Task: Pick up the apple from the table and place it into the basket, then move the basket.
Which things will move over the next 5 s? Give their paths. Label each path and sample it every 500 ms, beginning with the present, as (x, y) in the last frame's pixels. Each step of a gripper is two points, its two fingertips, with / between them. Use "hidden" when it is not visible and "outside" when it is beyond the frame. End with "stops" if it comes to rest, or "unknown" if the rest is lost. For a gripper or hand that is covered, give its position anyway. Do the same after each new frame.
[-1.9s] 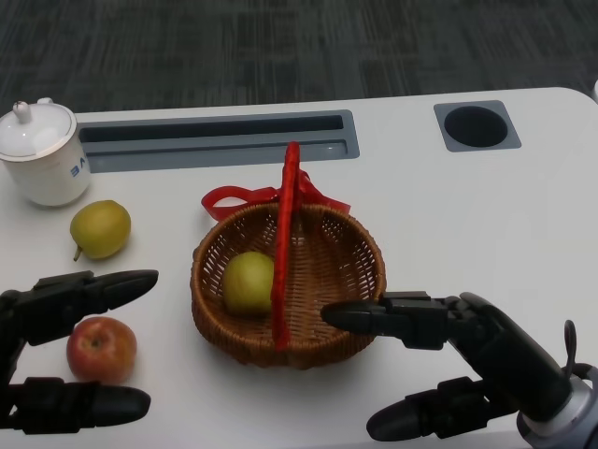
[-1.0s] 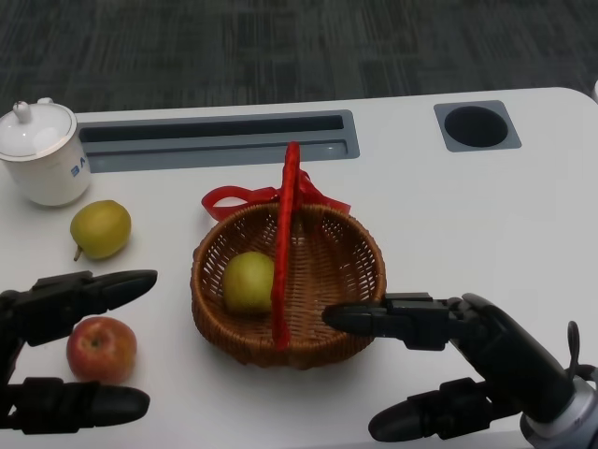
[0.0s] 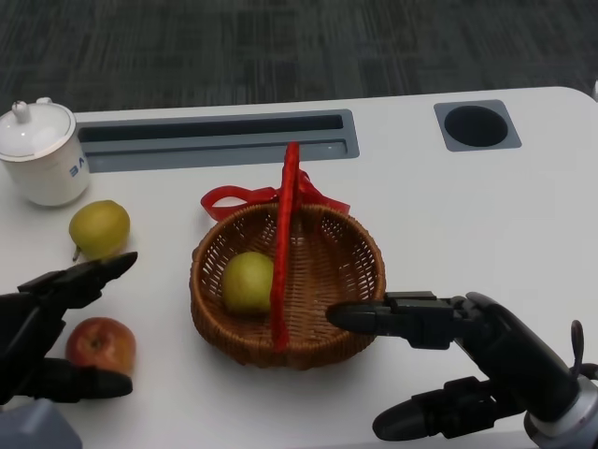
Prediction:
red apple: (102, 351) (104, 349) (106, 337) (108, 325) (136, 292) (164, 259) (207, 253) (235, 255) (240, 259) (297, 311) (313, 310)
left gripper: (131, 385)/(136, 255) (144, 397)/(147, 279) (144, 383)/(154, 281) (144, 369)/(162, 283) (176, 342)/(187, 252) (208, 315)/(213, 221) (250, 314)/(257, 217) (272, 316)/(286, 216) (275, 318)/(293, 215) (252, 317)/(256, 152) (239, 327)/(239, 153)
right gripper: (374, 427)/(327, 314) (376, 428)/(329, 316) (377, 430)/(329, 320) (377, 432)/(330, 324) (377, 431)/(329, 324) (376, 430)/(328, 324) (373, 429)/(326, 323) (370, 429)/(324, 323) (371, 428)/(326, 323) (374, 427)/(329, 323) (394, 398)/(349, 296)

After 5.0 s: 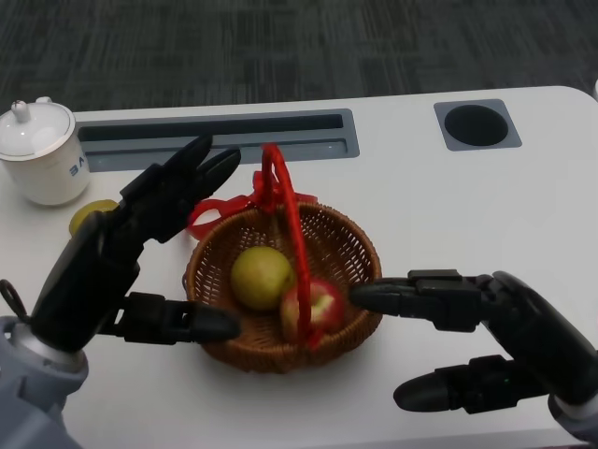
red apple: (313, 310) (313, 310) (314, 311) (314, 311) (314, 311) (318, 309) (317, 301) (329, 270) (363, 232) (408, 204) (463, 186)
wicker basket with red handle: (284, 280) (285, 280) (286, 281) (286, 281) (286, 281) (292, 279) (292, 274) (303, 244) (344, 202) (394, 170) (443, 150)
green pear: (262, 278) (265, 277) (268, 276) (268, 276) (268, 276) (270, 276) (270, 273) (283, 248) (309, 218) (364, 173) (417, 148)
left gripper: (239, 327)/(239, 153) (221, 343)/(220, 181) (204, 359)/(201, 208) (207, 358)/(206, 212) (212, 360)/(212, 216) (217, 357)/(212, 219) (220, 357)/(209, 223) (210, 340)/(191, 215) (205, 340)/(185, 217) (197, 358)/(178, 236) (176, 382)/(155, 262)
right gripper: (394, 398)/(349, 296) (398, 362)/(342, 278) (402, 326)/(335, 261) (394, 338)/(320, 299) (402, 349)/(327, 323) (399, 353)/(346, 326) (381, 338)/(337, 315) (381, 304)/(331, 281) (400, 271)/(354, 239) (435, 246)/(394, 209) (482, 225)/(442, 188)

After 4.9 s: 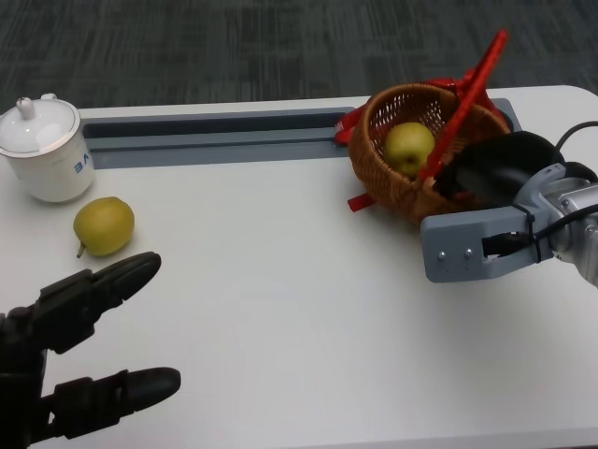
red apple: (457, 187) (488, 181) (509, 175) (494, 170) (493, 169) (499, 170) stops
wicker basket with red handle: (436, 152) (470, 146) (494, 142) (484, 143) (479, 145) stops
green pear: (409, 150) (448, 143) (474, 139) (452, 146) (444, 150) stops
left gripper: (179, 378)/(159, 258) (161, 399)/(140, 278) (147, 412)/(127, 292) (153, 396)/(136, 278) (160, 385)/(145, 269) (168, 378)/(153, 264) (174, 370)/(162, 259) (176, 364)/(168, 253) (179, 357)/(174, 247) (182, 357)/(180, 247) (187, 361)/(187, 253)
right gripper: (477, 226)/(435, 190) (505, 218)/(467, 181) (520, 213)/(491, 170) (484, 224)/(481, 147) (490, 217)/(497, 125) (522, 201)/(530, 106) (535, 209)/(544, 108) (489, 271)/(483, 157) (444, 333)/(422, 205) (400, 367)/(364, 241) (367, 365)/(326, 251)

